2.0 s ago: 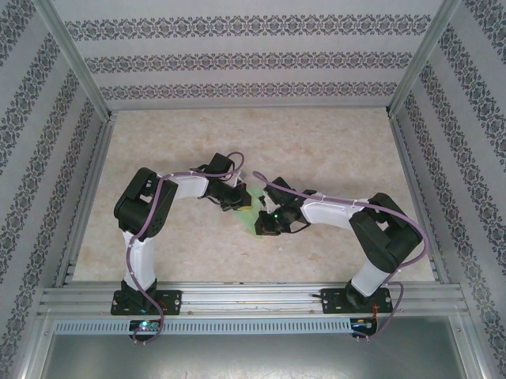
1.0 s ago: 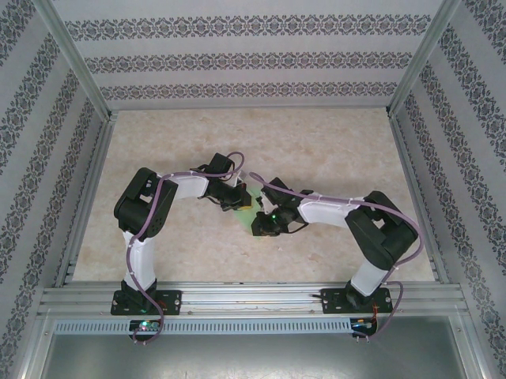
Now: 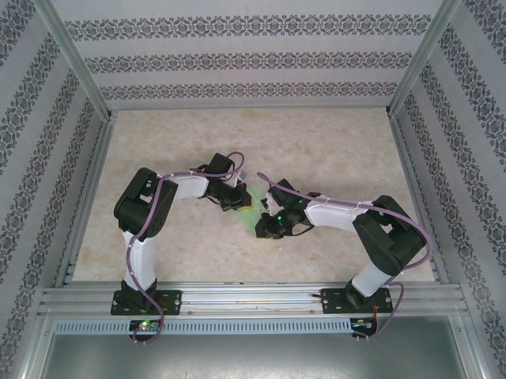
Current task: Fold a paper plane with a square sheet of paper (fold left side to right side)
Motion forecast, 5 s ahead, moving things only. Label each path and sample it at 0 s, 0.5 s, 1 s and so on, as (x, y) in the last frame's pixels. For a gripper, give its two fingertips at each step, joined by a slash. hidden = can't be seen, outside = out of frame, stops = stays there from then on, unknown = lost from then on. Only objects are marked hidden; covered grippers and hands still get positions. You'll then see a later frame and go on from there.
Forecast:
robot's right gripper: (257, 236)/(261, 237) (257, 237)/(259, 238) (255, 237)/(260, 237) (253, 227)/(256, 227) (250, 232)/(252, 232) (251, 235)/(254, 235) (251, 236)/(254, 236) (251, 238)/(252, 238) (257, 243)/(257, 243) (251, 225)/(252, 225) (254, 228)/(255, 228)

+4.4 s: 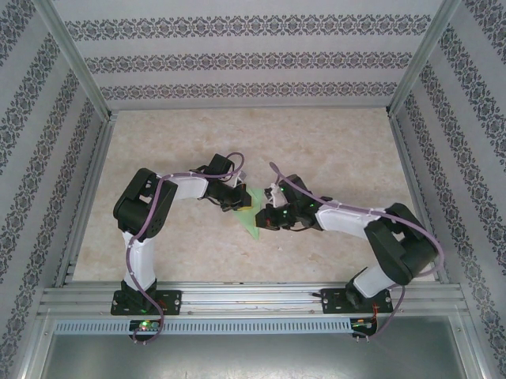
robot's left gripper: (251, 207)/(251, 207) (251, 207)/(251, 207) (246, 205)/(247, 205) (250, 212)/(250, 212) (254, 212)/(254, 212) (255, 211)/(255, 211) (250, 200)/(250, 200) (244, 184)/(244, 184) (231, 178)/(231, 178) (253, 199)/(253, 199) (252, 201)/(252, 201)

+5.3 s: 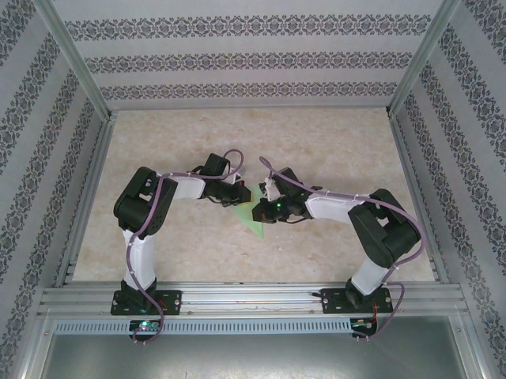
green folded paper: (249, 207) (249, 207) (249, 207) (249, 207) (248, 207) (248, 207) (247, 208) (248, 206) (251, 199) (253, 189) (250, 173)
robot's left gripper: (252, 201)/(252, 201) (252, 201)/(252, 201) (251, 201)/(251, 201) (251, 201)/(251, 201) (251, 201)/(251, 201) (251, 201)/(251, 201) (248, 191)/(253, 189) (224, 188)/(233, 186) (217, 187)/(227, 185) (212, 162)/(224, 162) (240, 152)/(242, 153)
robot's right gripper: (252, 219)/(252, 219) (249, 218)/(250, 218) (250, 219)/(250, 219) (253, 227)/(253, 228) (255, 232)/(256, 232) (261, 241)/(261, 241) (267, 215)/(274, 217) (255, 204)/(264, 205) (254, 206)/(255, 206) (267, 177)/(267, 177) (266, 166)/(266, 166)

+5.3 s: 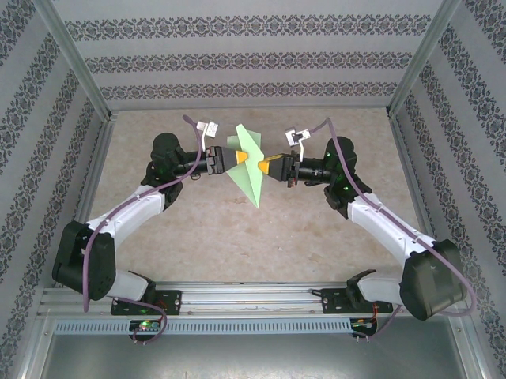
green folded paper: (247, 163) (250, 160) (253, 157) (257, 156) (258, 156) (261, 158) (262, 167) (269, 182) (272, 191) stops
robot's left gripper: (246, 156)/(247, 156) (247, 155)/(247, 155) (248, 152)/(248, 152) (255, 152)/(255, 152) (256, 153)/(256, 153) (252, 152)/(254, 154) (208, 151)/(218, 155) (184, 154)/(198, 157) (192, 159)/(206, 162) (223, 184)/(237, 181) (248, 188)/(258, 181)
robot's right gripper: (259, 165)/(259, 165) (259, 164)/(259, 163) (283, 167)/(290, 162) (264, 180)/(270, 175) (263, 170)/(266, 168) (267, 169)/(267, 168) (267, 177)/(268, 176) (275, 183)/(276, 183) (258, 202)/(275, 193) (286, 192)/(310, 193) (310, 187)/(330, 199)

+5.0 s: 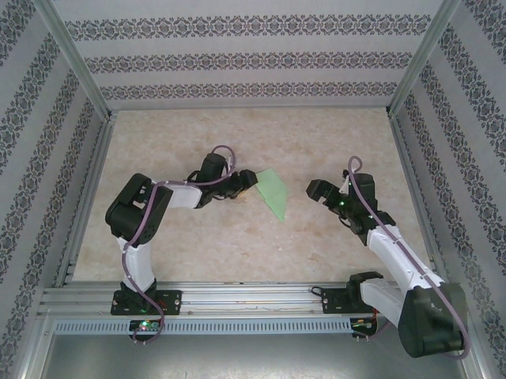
green folded paper: (272, 192) (272, 192) (265, 196) (256, 206) (253, 209) (253, 211) (255, 211) (257, 211) stops
robot's left gripper: (248, 188)/(258, 181) (258, 183)/(262, 180) (251, 182)/(251, 182) (245, 193)/(245, 193) (245, 194)/(245, 194) (243, 196)/(243, 196) (237, 198)/(242, 199) (227, 200)/(237, 206) (245, 224)/(255, 234) (258, 224)/(268, 236) (254, 223)/(263, 236)
robot's right gripper: (310, 187)/(330, 199) (310, 188)/(327, 197) (299, 192)/(311, 199) (267, 196)/(278, 198) (259, 198)/(265, 199) (262, 193)/(265, 194) (264, 193)/(264, 193) (267, 191)/(268, 191) (273, 192)/(273, 192) stops

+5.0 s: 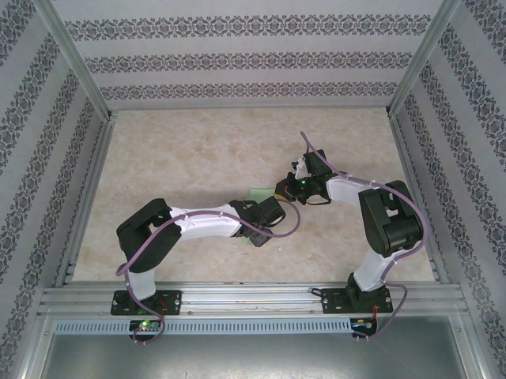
green folded paper: (260, 212) (260, 213) (261, 214) (265, 216) (266, 212) (268, 208) (270, 204) stops
robot's left gripper: (254, 223)/(263, 236) (254, 223)/(261, 232) (256, 226)/(258, 228) (260, 230)/(260, 230) (266, 224)/(266, 224) (268, 217)/(268, 217) (269, 214)/(269, 214) stops
robot's right gripper: (274, 193)/(274, 194) (274, 194)/(274, 194) (275, 194)/(276, 195) (301, 180)/(309, 186) (298, 191)/(306, 196) (284, 193)/(293, 197) (279, 195)/(286, 199) (276, 197)/(283, 201) (273, 196)/(280, 200) (271, 196)/(278, 200) (269, 195)/(276, 199)

